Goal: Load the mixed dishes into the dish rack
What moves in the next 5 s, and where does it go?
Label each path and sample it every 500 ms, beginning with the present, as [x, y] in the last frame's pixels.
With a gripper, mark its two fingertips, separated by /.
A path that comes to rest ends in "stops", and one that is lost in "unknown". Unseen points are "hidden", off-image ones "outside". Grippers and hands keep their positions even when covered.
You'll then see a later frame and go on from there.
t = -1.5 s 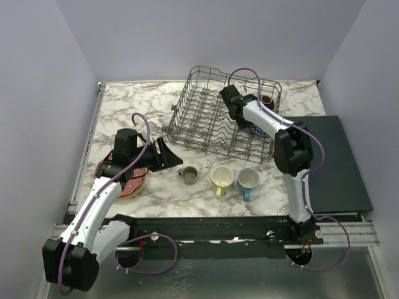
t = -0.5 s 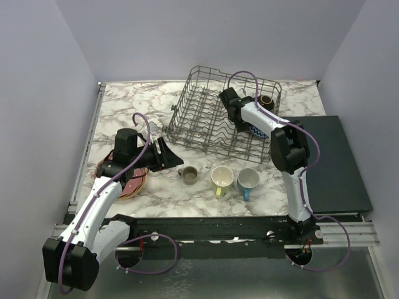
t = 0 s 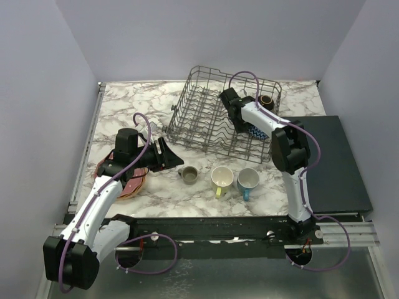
robot's left gripper: [176, 164]/[183, 161] [176, 164]/[184, 161] [175, 165]/[184, 161] [174, 161]/[184, 158] [171, 156]/[183, 153] [158, 152]/[176, 148] [154, 157]/[173, 152] stops
robot's right gripper: [249, 129]/[265, 122] [247, 125]/[266, 119] [245, 123]/[264, 119] [237, 123]/[254, 120] [220, 130]/[233, 126] [201, 144]/[211, 139] [192, 161]/[200, 156] [192, 171]/[198, 166] [193, 173]/[198, 170] [196, 171]/[196, 171] [196, 169]/[196, 169]

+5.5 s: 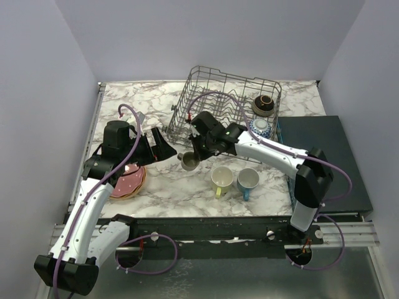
small grey-beige cup: [189, 161] [193, 149] [192, 144] [192, 142] [194, 141] [193, 139] [191, 138] [189, 138] stops
robot's left gripper: [159, 156]/[176, 151] [166, 151]/[182, 147] [174, 144]/[186, 143] [177, 142]/[186, 141] [180, 138]/[187, 138] [182, 138]/[187, 138] stops
robot's right gripper: [197, 157]/[197, 157] [203, 146]/[203, 146] [196, 144]/[196, 144] [196, 143]/[196, 143] [195, 142]/[195, 142] [193, 141]/[193, 141] [191, 141]/[191, 141] [189, 141]/[189, 141] stops

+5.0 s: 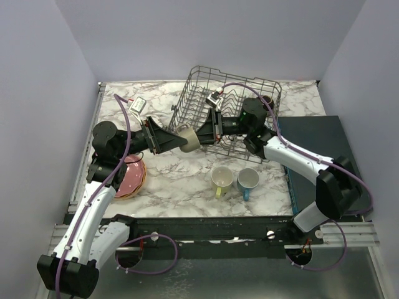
small grey-beige cup: [188, 139] [189, 141] [190, 137] [192, 123] [194, 110] [194, 99] [198, 94] [197, 96] [196, 98] [197, 101] [196, 102]
robot's left gripper: [185, 140]/[187, 140] [184, 141]/[187, 141] [184, 138]/[189, 137] [185, 124]/[191, 122] [186, 112]/[194, 108] [186, 101]/[195, 95] [189, 96]/[200, 90] [190, 98]/[201, 93] [189, 100]/[200, 96] [189, 102]/[200, 98] [189, 104]/[200, 99]
robot's right gripper: [188, 141]/[188, 142] [199, 135]/[199, 136] [207, 136]/[208, 136] [217, 139]/[219, 139] [225, 141]/[228, 141] [230, 148]/[233, 147] [233, 153]/[236, 153] [234, 157]/[237, 157] [234, 160]/[237, 160] stops

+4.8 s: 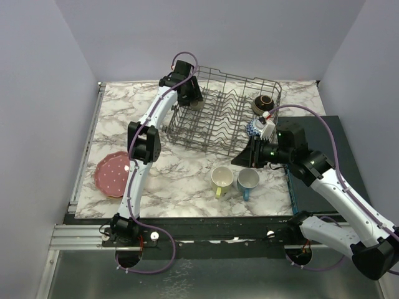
robot's left gripper: [189, 104]/[200, 99] [189, 103]/[200, 98] [189, 103]/[200, 99] [189, 103]/[200, 99] [189, 103]/[201, 98] [188, 102]/[202, 97] [187, 103]/[202, 98] [186, 100]/[201, 95] [203, 98]/[215, 95] [216, 100]/[220, 98] [218, 100]/[220, 99]

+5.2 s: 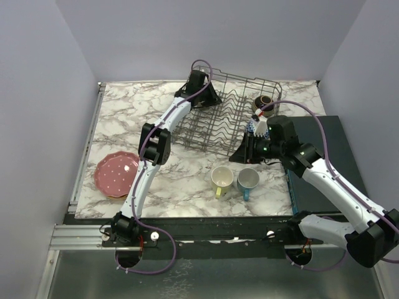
robot's left gripper: [218, 102]/[220, 101] [213, 101]/[215, 100] [209, 101]/[212, 100] [204, 101]/[206, 100] [201, 99]/[208, 97] [198, 94]/[209, 91] [194, 101]/[206, 99] [188, 116]/[201, 114] [182, 129]/[195, 129] [181, 145]/[193, 144] [181, 151]/[193, 150]
robot's right gripper: [230, 158]/[234, 158] [229, 158]/[232, 158] [228, 159]/[231, 159] [227, 158]/[231, 158] [227, 158]/[231, 158] [229, 158]/[233, 158] [234, 161]/[240, 160] [224, 165]/[231, 163] [227, 165]/[235, 163] [227, 167]/[235, 164] [225, 171]/[232, 168]

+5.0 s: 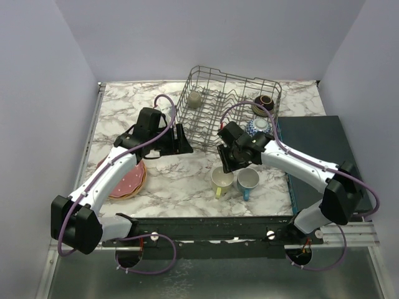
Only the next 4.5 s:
yellow mug: [222, 180] [221, 180] [219, 179] [218, 179] [217, 173] [219, 156] [217, 149] [214, 143] [209, 140] [204, 138]
robot's left gripper: [181, 151]/[193, 150] [180, 154]/[193, 152] [180, 156]/[192, 154] [179, 156]/[194, 154] [179, 154]/[196, 153] [182, 149]/[196, 148] [186, 147]/[195, 142] [191, 145]/[194, 139] [192, 144]/[193, 136] [193, 142]/[191, 134]
robot's right gripper: [225, 171]/[232, 168] [227, 173]/[230, 171] [228, 174]/[228, 174] [227, 174]/[228, 174] [226, 168]/[227, 168] [230, 153]/[230, 153] [228, 144]/[229, 144] [224, 137]/[224, 137] [220, 134]/[220, 134] [213, 131]/[213, 131]

